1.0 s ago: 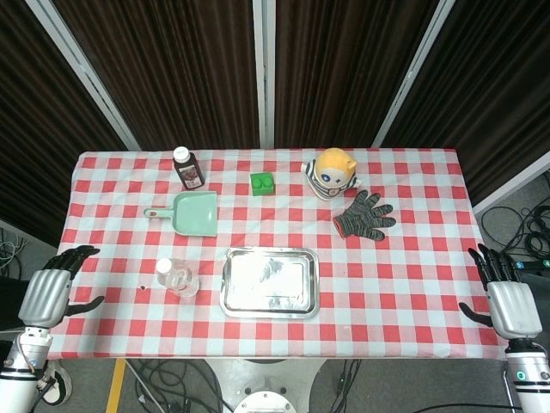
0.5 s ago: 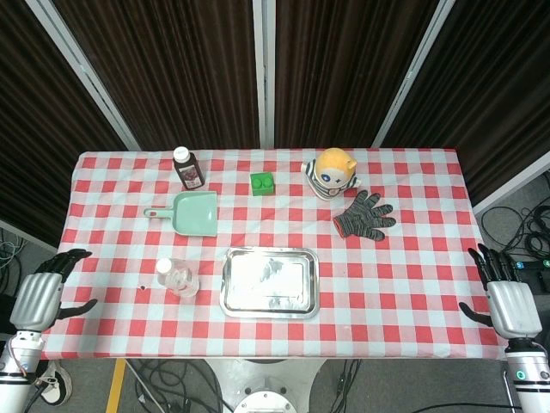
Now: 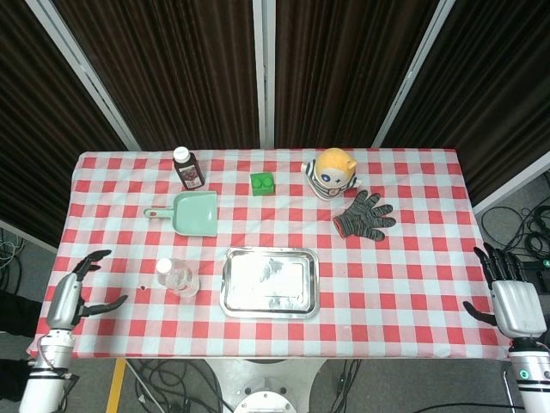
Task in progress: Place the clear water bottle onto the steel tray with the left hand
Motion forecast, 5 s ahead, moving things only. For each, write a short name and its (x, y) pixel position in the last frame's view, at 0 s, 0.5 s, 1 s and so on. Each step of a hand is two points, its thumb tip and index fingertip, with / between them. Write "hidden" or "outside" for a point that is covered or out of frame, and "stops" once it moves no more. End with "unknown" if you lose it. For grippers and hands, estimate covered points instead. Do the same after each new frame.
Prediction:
clear water bottle: (178, 277) (178, 277) (178, 277) (178, 277) (181, 279) (176, 235) (179, 224) (178, 217) (185, 235) (172, 230) (166, 220)
left robot hand: (127, 296)/(111, 251) (162, 300)/(148, 257) (185, 294)/(172, 251) (191, 285)/(182, 253) (195, 282)/(184, 259) (192, 240)/(182, 215) (196, 230)/(185, 204) (195, 224)/(185, 198) (201, 241)/(191, 214) (187, 235)/(175, 209) (182, 225)/(170, 200)

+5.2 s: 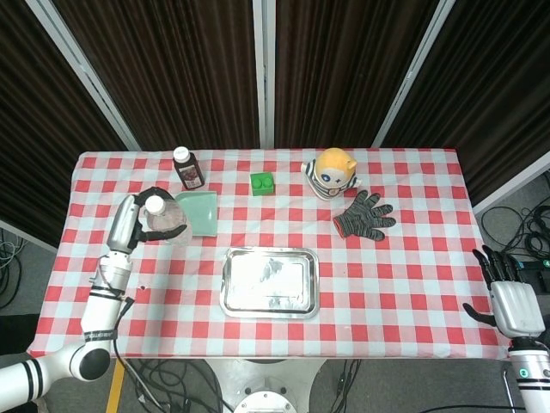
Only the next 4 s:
clear water bottle: (169, 220) (212, 250) (243, 275) (245, 279) (245, 281) (248, 280) stops
left robot hand: (187, 225)/(174, 200) (229, 256)/(220, 229) (258, 280)/(251, 254) (260, 283)/(253, 256) (260, 286)/(254, 260) (261, 287)/(257, 244) (254, 271)/(248, 219) (217, 237)/(203, 179) (124, 251)/(124, 204)
right robot hand: (463, 304)/(473, 250) (465, 304)/(475, 250) (469, 302)/(480, 248) (471, 300)/(483, 246) (470, 301)/(482, 247) (471, 301)/(483, 247) (471, 300)/(484, 246) (470, 301)/(481, 247) (467, 302)/(479, 248)

